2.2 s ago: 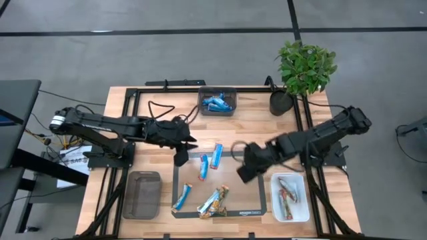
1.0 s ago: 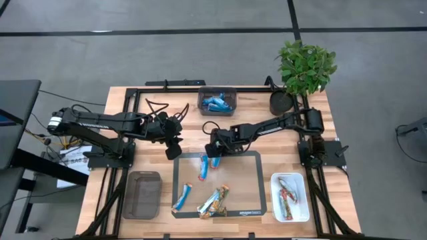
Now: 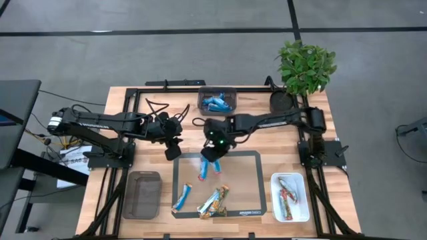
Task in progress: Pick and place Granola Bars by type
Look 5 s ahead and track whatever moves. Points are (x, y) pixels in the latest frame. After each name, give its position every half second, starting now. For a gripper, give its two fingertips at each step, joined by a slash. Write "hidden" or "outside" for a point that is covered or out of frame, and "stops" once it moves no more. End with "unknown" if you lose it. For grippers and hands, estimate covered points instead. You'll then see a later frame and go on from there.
blue and red granola bar: (214, 160) (245, 174) (276, 187) (285, 193) (280, 193) stops
blue and red granola bar: (204, 167) (204, 167) (204, 167) (204, 167) (204, 167) (204, 167) (204, 167) (204, 167) (205, 165) (210, 161) (228, 143)
robot's left gripper: (181, 136)/(183, 140) (196, 143)/(195, 148) (206, 138)/(205, 144) (206, 139)/(205, 144) (200, 140)/(200, 144) (199, 154)/(202, 157) (201, 160)/(207, 163) (202, 167)/(209, 169) (203, 167)/(208, 169) (210, 165)/(212, 166) (229, 143)/(230, 144)
robot's right gripper: (212, 162)/(212, 162) (263, 156)/(264, 155) (287, 181)/(288, 180) (287, 192)/(292, 189) (248, 177)/(253, 174) (246, 167)/(249, 162) (268, 161)/(270, 156) (276, 156)/(278, 151) (275, 153)/(277, 147) (271, 144)/(275, 139) (248, 137)/(252, 134)

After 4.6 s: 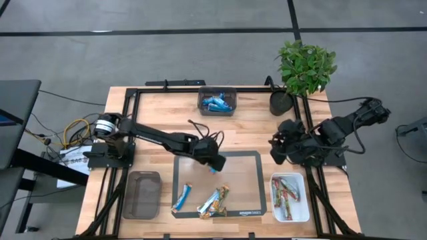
blue and red granola bar: (211, 160) (229, 143) (235, 142) (240, 147) (244, 152) (267, 168) (289, 184) (295, 198) (291, 207) stops
robot's left gripper: (216, 161)/(217, 162) (230, 142)/(232, 144) (237, 142)/(238, 144) (237, 142)/(238, 144) (231, 136)/(234, 140) (223, 133)/(229, 140) (222, 132)/(227, 140) (221, 134)/(226, 141) (214, 153)/(216, 162) (184, 168)/(190, 176) (181, 187)/(187, 196)
robot's right gripper: (269, 141)/(273, 137) (244, 135)/(247, 131) (235, 133)/(237, 129) (233, 135)/(234, 133) (241, 143)/(241, 142) (274, 166)/(274, 165) (289, 181)/(290, 179) (289, 189)/(292, 184) (277, 177)/(279, 169) (271, 176)/(270, 167) (260, 165)/(261, 157)

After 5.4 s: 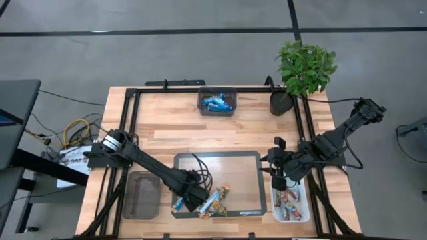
blue and orange granola bar: (182, 198) (182, 198) (181, 198) (176, 184) (160, 188) (155, 196) stops
blue and orange granola bar: (209, 201) (209, 201) (209, 201) (209, 201) (209, 201) (209, 201) (209, 201) (209, 201) (209, 200) (203, 195) (176, 189)
robot's left gripper: (180, 189)/(186, 197) (179, 196)/(184, 202) (181, 197)/(182, 198) (174, 184)/(175, 184) (145, 190)/(145, 190) (139, 189)/(144, 191) (185, 182)/(190, 186) (202, 194)/(206, 199) (205, 201)/(209, 206) (205, 202)/(207, 204) (175, 186)/(176, 187)
robot's right gripper: (259, 169)/(260, 161) (259, 170)/(259, 163) (256, 171)/(256, 164) (248, 166)/(248, 159) (247, 164)/(247, 157) (247, 164)/(247, 157) (250, 167)/(249, 161) (250, 168)/(250, 161) (250, 169)/(250, 162) (250, 169)/(249, 162) (246, 168)/(246, 162)

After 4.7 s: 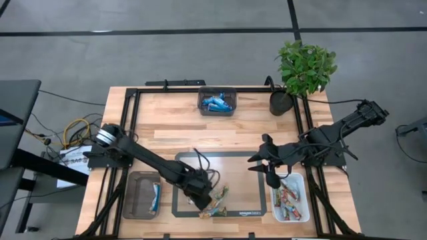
blue and orange granola bar: (200, 191) (160, 188) (145, 198) (139, 208) stops
robot's left gripper: (198, 197)/(199, 197) (157, 189)/(158, 189) (141, 196)/(145, 196) (160, 187)/(165, 188) (206, 190)/(209, 193) (216, 192)/(220, 196) (215, 193)/(220, 198) (217, 200)/(222, 205) (216, 202)/(217, 203) (207, 182)/(208, 183) (165, 171)/(166, 171)
robot's right gripper: (249, 169)/(249, 162) (245, 166)/(245, 159) (243, 163)/(242, 156) (243, 163)/(242, 156) (243, 163)/(242, 156) (243, 163)/(243, 156) (243, 162)/(243, 156) (243, 162)/(243, 155) (242, 160)/(242, 153) (241, 156)/(241, 150) (238, 155)/(238, 148)

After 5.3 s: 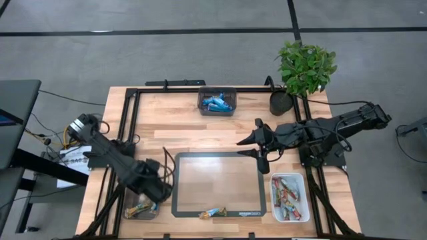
robot's left gripper: (147, 188)/(148, 188) (147, 193)/(150, 194) (176, 192)/(182, 196) (205, 206)/(206, 212) (208, 204)/(208, 212) (212, 210)/(211, 218) (210, 206)/(211, 213) (208, 208)/(208, 208) (167, 189)/(167, 189) (138, 197)/(139, 197) (147, 186)/(154, 189)
robot's right gripper: (237, 152)/(237, 145) (237, 151)/(237, 144) (237, 151)/(237, 144) (238, 151)/(237, 145) (237, 147)/(237, 140) (236, 145)/(237, 138) (236, 145)/(237, 138) (236, 145)/(237, 138) (234, 144)/(234, 137) (233, 144)/(234, 137) (234, 147)/(234, 141)

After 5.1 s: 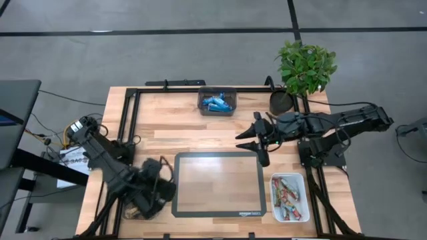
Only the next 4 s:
robot's left gripper: (158, 181)/(164, 184) (202, 161)/(205, 165) (207, 152)/(209, 155) (207, 149)/(210, 152) (206, 148)/(209, 152) (219, 164)/(219, 169) (218, 179)/(217, 184) (185, 161)/(184, 166) (168, 156)/(166, 160)
robot's right gripper: (235, 147)/(235, 140) (260, 147)/(259, 141) (276, 150)/(273, 145) (276, 158)/(273, 153) (269, 161)/(268, 156) (267, 157)/(266, 151) (266, 153)/(265, 148) stops

